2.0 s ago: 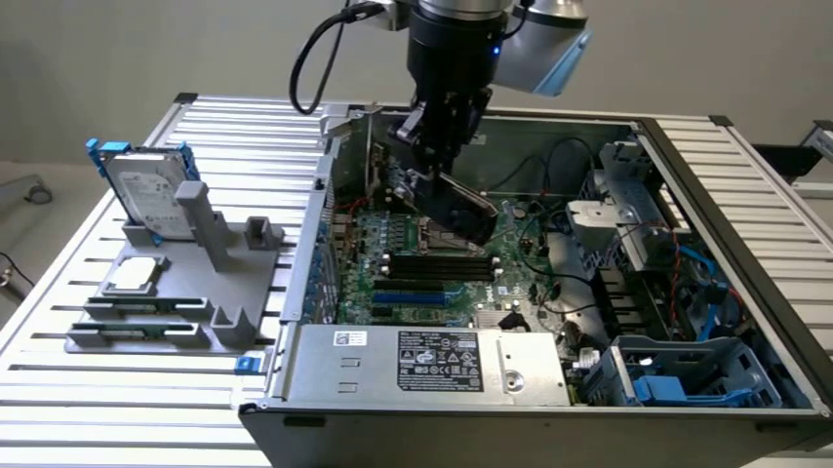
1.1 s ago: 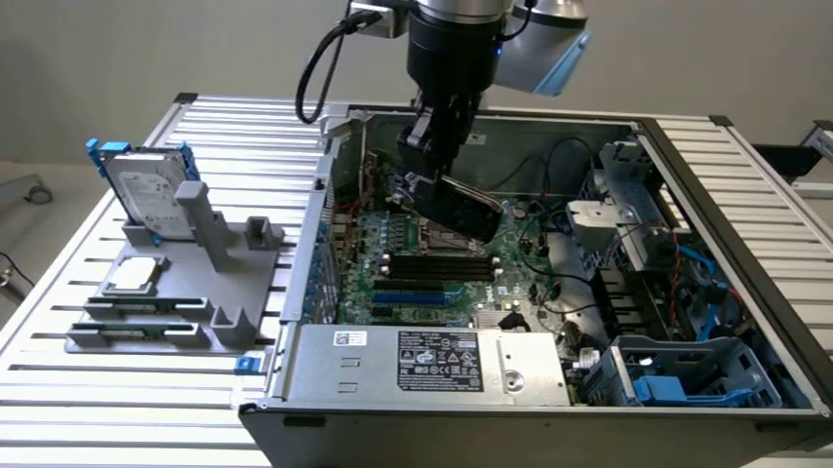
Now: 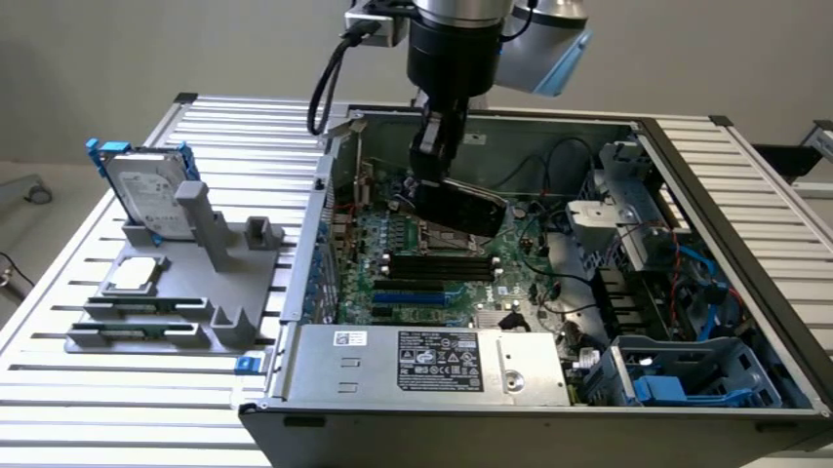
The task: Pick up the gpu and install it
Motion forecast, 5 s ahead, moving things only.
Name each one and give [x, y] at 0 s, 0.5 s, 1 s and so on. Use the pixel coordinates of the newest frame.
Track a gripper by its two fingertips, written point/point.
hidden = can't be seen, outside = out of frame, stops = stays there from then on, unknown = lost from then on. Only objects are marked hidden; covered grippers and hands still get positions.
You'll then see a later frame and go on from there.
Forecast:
graphics card with black cooler: [436, 200] [436, 202] [436, 203] [435, 205] [435, 210] [434, 215] [433, 222] [430, 232] [426, 241] [423, 248] [420, 254]
gripper: [435, 188]/[431, 197] [434, 189]/[432, 199] [434, 191]/[433, 201] [433, 193]/[434, 203] [434, 197]/[435, 208] [434, 204]/[435, 215] [433, 212]/[435, 223] [431, 223]/[432, 234] [426, 231]/[427, 242] [424, 238]/[425, 249] [421, 243]/[422, 254]

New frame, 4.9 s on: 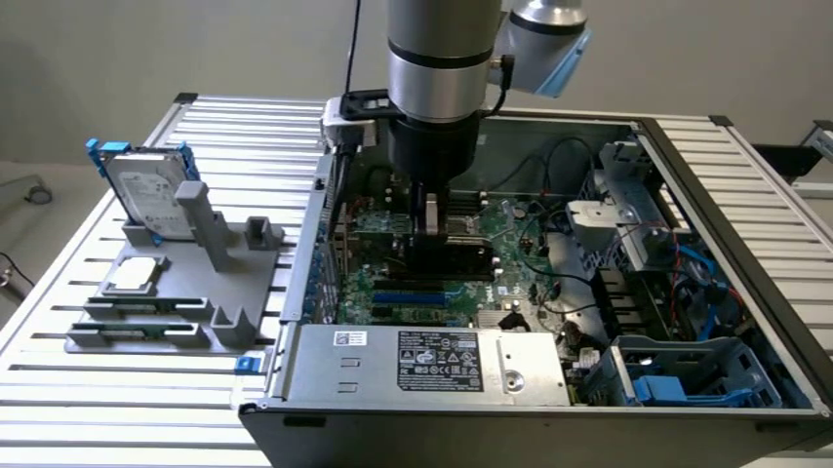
graphics card with black cooler: [420, 254] [417, 258] [413, 262] [411, 265] [410, 267] [407, 269] stops
gripper: [422, 242]/[423, 253] [419, 246]/[420, 258] [416, 250]/[417, 262] [415, 253]/[416, 265] [413, 257]/[414, 268] [412, 260]/[412, 271] stops

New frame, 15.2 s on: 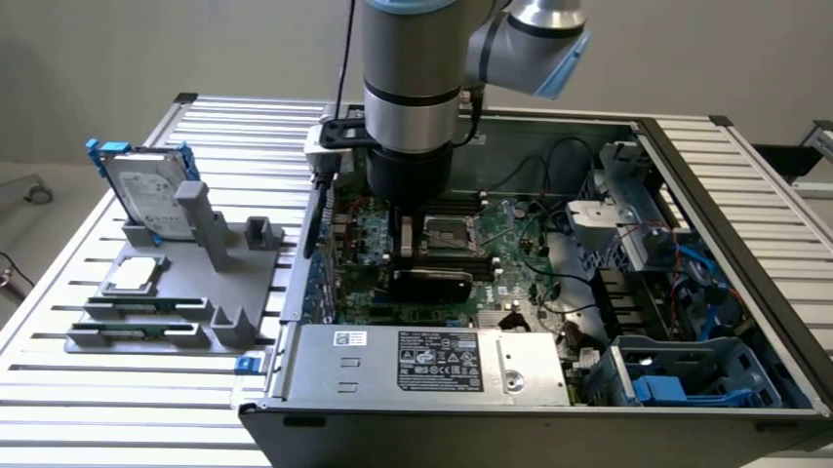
gripper: [404, 264]/[404, 265] [404, 258]/[404, 258] [394, 257]/[394, 257] [380, 256]/[380, 256] [371, 254]/[371, 254] [363, 253]/[363, 253] [357, 251]/[357, 251] [355, 247]/[355, 247] [353, 247]/[353, 247] stops

